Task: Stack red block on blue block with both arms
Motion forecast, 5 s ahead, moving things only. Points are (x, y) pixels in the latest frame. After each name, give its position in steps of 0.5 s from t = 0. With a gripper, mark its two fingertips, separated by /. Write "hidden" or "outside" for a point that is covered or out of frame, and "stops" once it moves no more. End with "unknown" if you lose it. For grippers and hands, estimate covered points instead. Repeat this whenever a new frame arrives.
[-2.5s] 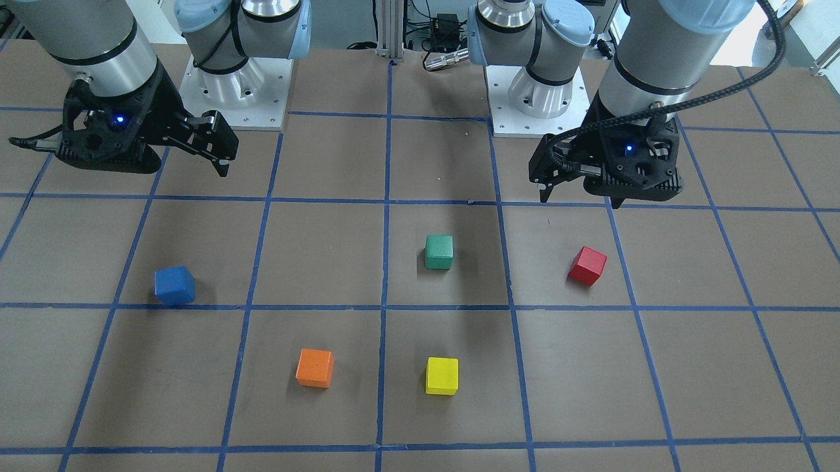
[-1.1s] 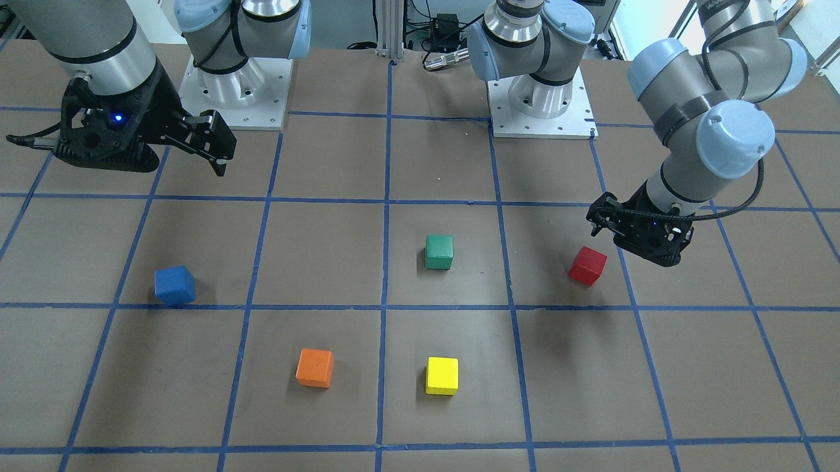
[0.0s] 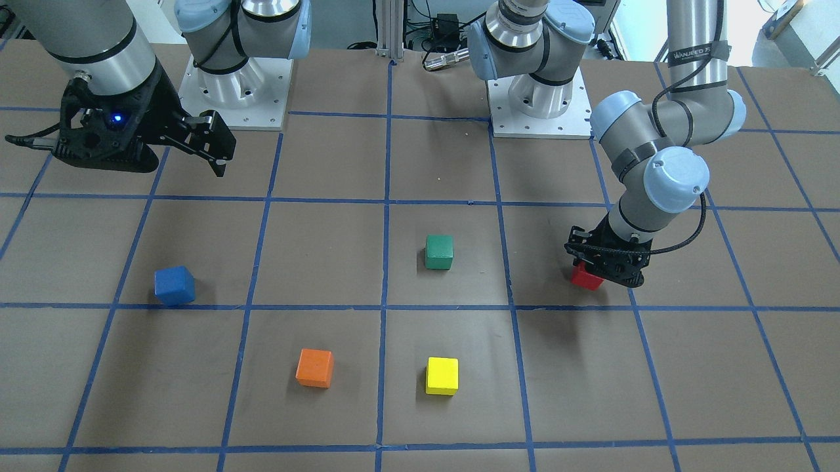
red block: (588, 266) (520, 271) (452, 277) (400, 285) (387, 300) (379, 309) stops
robot's left gripper: (599, 272)/(574, 263) (537, 274)/(509, 268) (448, 269)/(418, 265) (409, 277)/(381, 276) (398, 290)/(370, 288) (409, 290)/(359, 286) (453, 277)/(400, 267) (525, 244)/(468, 231) (575, 211)/(514, 198) (587, 199)/(525, 187) (587, 199)/(525, 188)
robot's right gripper: (221, 172)/(154, 167) (221, 172)/(154, 167) (221, 173)/(155, 168) (221, 172)/(155, 167) (219, 173)/(154, 167) (220, 175)/(154, 170) (227, 181)/(163, 175) (228, 211)/(165, 203) (272, 263)/(218, 246) (351, 301)/(306, 274) (377, 315)/(339, 283)

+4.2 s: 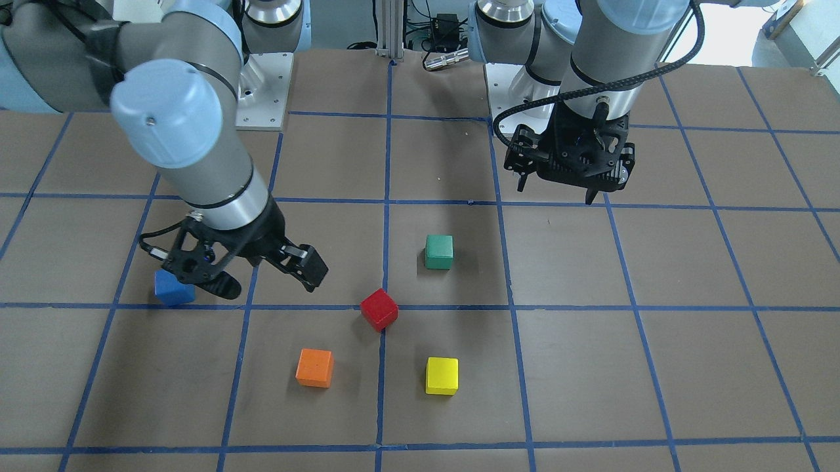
red block: (379, 309) (379, 309) (379, 309) (379, 309) (379, 309) (378, 309) (367, 308) (356, 307) (324, 300) (255, 281) (186, 263)
robot's right gripper: (311, 283)/(261, 261) (365, 312)/(324, 282) (385, 318)/(348, 286) (388, 322)/(352, 291) (389, 325)/(355, 294) (391, 323)/(358, 293) (394, 317)/(372, 297) (390, 318)/(369, 300) (344, 293)/(318, 278) (264, 271)/(234, 262) (197, 255)/(164, 252)

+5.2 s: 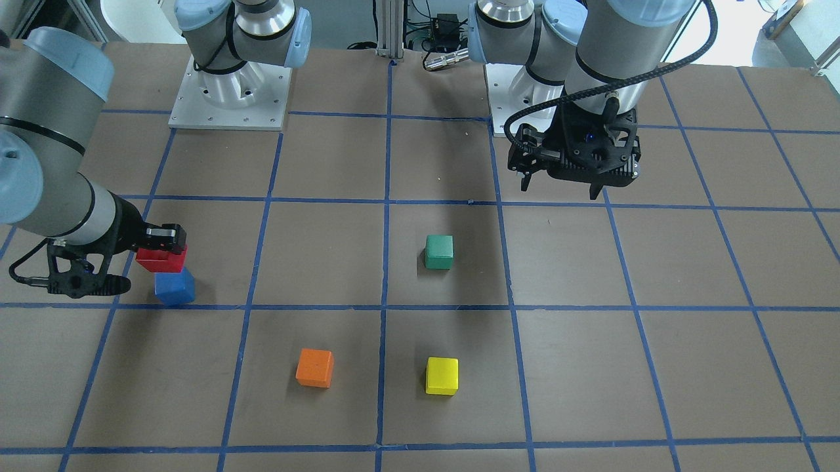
red block: (161, 256) (156, 265) (151, 274) (152, 276) (155, 278) stops
robot's right gripper: (179, 250)/(146, 249) (160, 260)/(126, 263) (165, 267)/(132, 271) (171, 275)/(139, 279) (172, 275)/(141, 279) (175, 273)/(143, 277) (177, 271)/(146, 275) (178, 270)/(145, 275) (182, 269)/(128, 276) (165, 259)/(105, 264) (183, 215)/(115, 216)

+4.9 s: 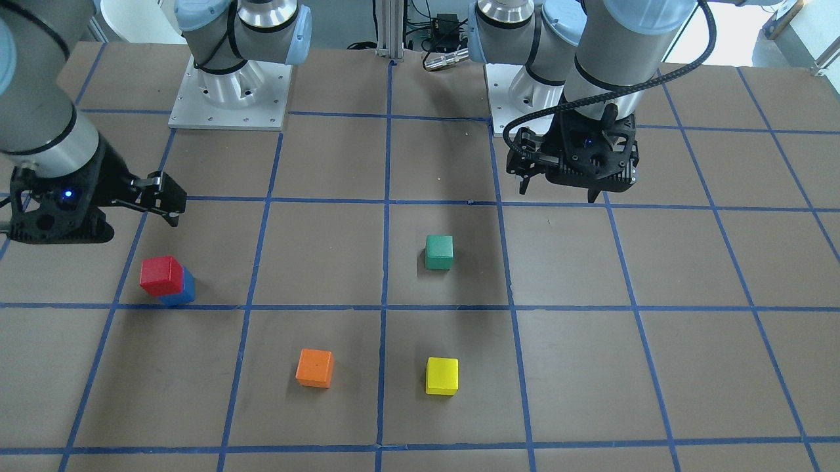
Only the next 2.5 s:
robot's right gripper: (176, 223)/(108, 225) (203, 196)/(134, 197) (211, 183)/(141, 185) (220, 183)/(153, 183) stops

